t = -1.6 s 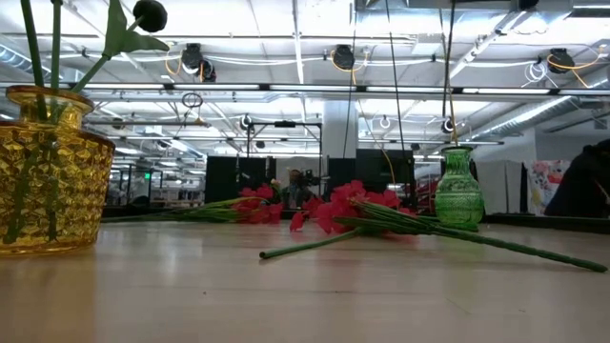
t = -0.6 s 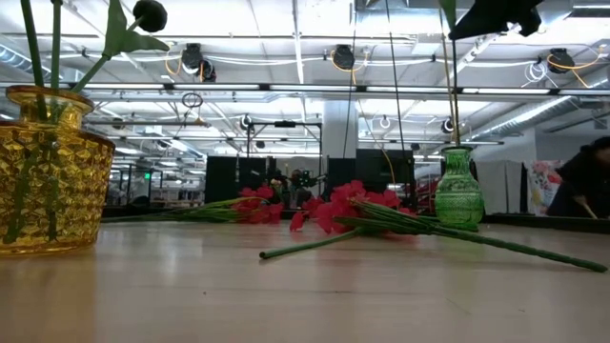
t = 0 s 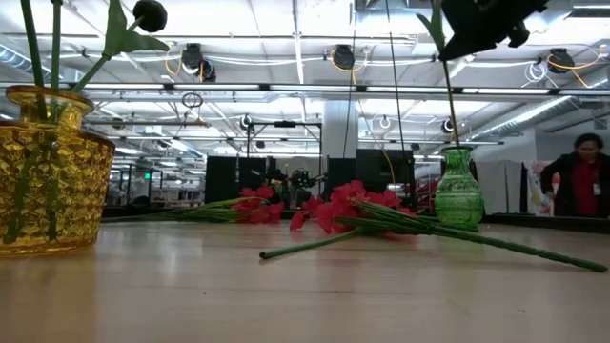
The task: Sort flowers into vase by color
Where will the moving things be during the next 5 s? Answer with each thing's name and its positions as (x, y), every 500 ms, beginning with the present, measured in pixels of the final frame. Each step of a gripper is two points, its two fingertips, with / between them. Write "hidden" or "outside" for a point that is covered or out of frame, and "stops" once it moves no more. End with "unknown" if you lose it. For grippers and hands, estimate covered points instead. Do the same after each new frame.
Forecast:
orange-red tulip with green stem: (445, 72) (437, 86) (431, 99) (433, 105) stops
robot's left gripper: outside outside outside outside outside outside (345, 29)/(353, 8) (328, 10)/outside (320, 11)/outside (319, 11)/outside (318, 13)/outside
robot's right gripper: (440, 60)/(440, 60) (429, 82)/(429, 82) (434, 104)/(434, 104) (430, 98)/(443, 99) (439, 45)/(452, 55) outside/(450, 21) outside/(456, 14) outside (413, 47)/(416, 69) (399, 194)/(416, 196) (429, 239)/(439, 232)

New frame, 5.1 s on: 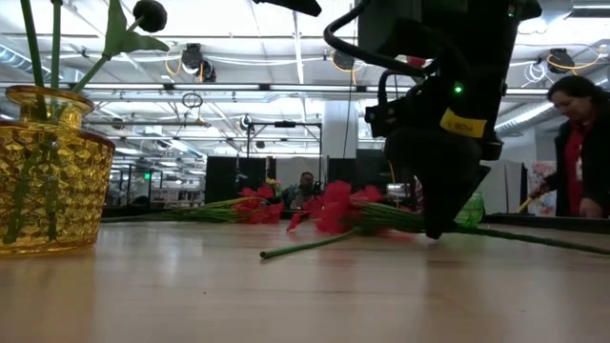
bunch of red flowers: (417, 218) (424, 190) (431, 163) (453, 178) (447, 181) (431, 130) (417, 55) (407, 10) hidden hidden hidden
red tulip with green stem: (339, 236) (355, 234) (371, 231) (377, 230) (365, 230) (353, 231) (348, 231) stops
robot's left gripper: (318, 12)/outside (319, 27)/(330, 5) (325, 24)/outside (325, 20)/outside (325, 20)/outside (330, 10)/outside outside outside outside outside outside
robot's right gripper: (431, 236)/(437, 231) (445, 186)/(446, 185) (457, 146)/(457, 146) (502, 195)/(502, 194) (491, 193)/(491, 193) (442, 144)/(442, 144) (427, 66)/(428, 67) outside outside outside outside

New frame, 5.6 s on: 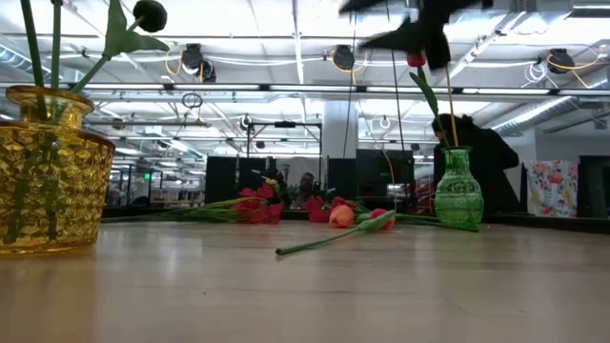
red tulip with green stem: (347, 231) (347, 231) (347, 231) (347, 231) (347, 231) (351, 231) (364, 227) (385, 206) (426, 161) (467, 115) (457, 80)
robot's right gripper: (338, 15)/(355, 48) (308, 122)/(338, 150) (325, 172)/(352, 175) (339, 209)/(357, 208) (353, 213)/(336, 205) (359, 240)/(342, 234) (356, 243)/(355, 243) (355, 195)/(355, 195) (410, 181)/(410, 181) (430, 120)/(430, 120) (380, 32)/(380, 32)

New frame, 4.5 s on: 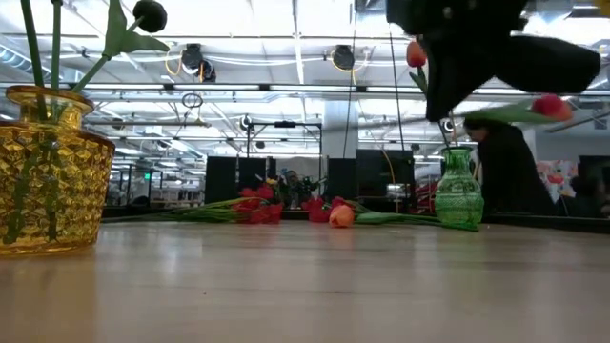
bunch of red flowers: hidden hidden (278, 5) (271, 9) (263, 14) (255, 37) (249, 88) (243, 139) (245, 195) (246, 205) (246, 205)
red tulip with green stem: (467, 115) (457, 80) (448, 45) (451, 36) (458, 32) (462, 30) (461, 29) (459, 29) (443, 19) (419, 6) (415, 2)
robot's left gripper: outside outside outside outside outside (227, 85)/(227, 84) (213, 131)/(213, 130) (198, 167)/(198, 166) (186, 150)/(188, 147) (225, 24)/(226, 14) outside
robot's right gripper: (430, 120)/(430, 120) (380, 32)/(380, 32) (401, 29)/(401, 29) (425, 24)/(425, 24) (423, 22)/(423, 22) (423, 22)/(423, 22) (418, 19)/(418, 19) (418, 20)/(418, 20) (400, 8)/(400, 8) outside outside

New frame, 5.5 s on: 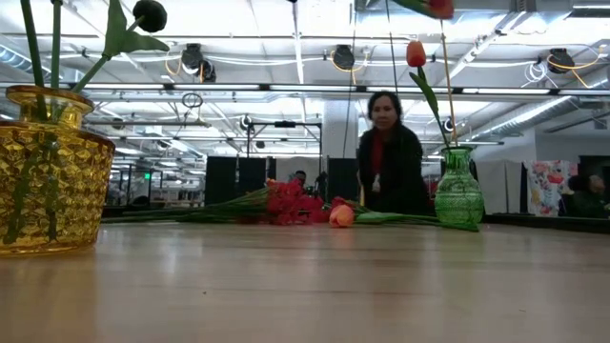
robot's right gripper: outside outside outside outside outside (314, 28)/(324, 26) outside outside outside outside outside

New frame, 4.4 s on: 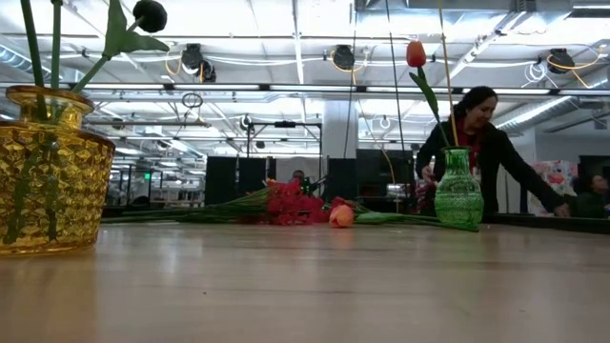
red tulip with green stem: hidden hidden hidden hidden hidden (464, 61) (458, 71) (448, 82) (447, 90) (447, 99) (447, 106)
robot's right gripper: outside outside outside (455, 5)/(455, 5) (463, 42)/(463, 42) (458, 45)/(458, 45) (450, 56)/(450, 57) (443, 69)/(443, 69) (445, 84)/(445, 84) (444, 108)/(444, 108) (443, 115)/(455, 116)

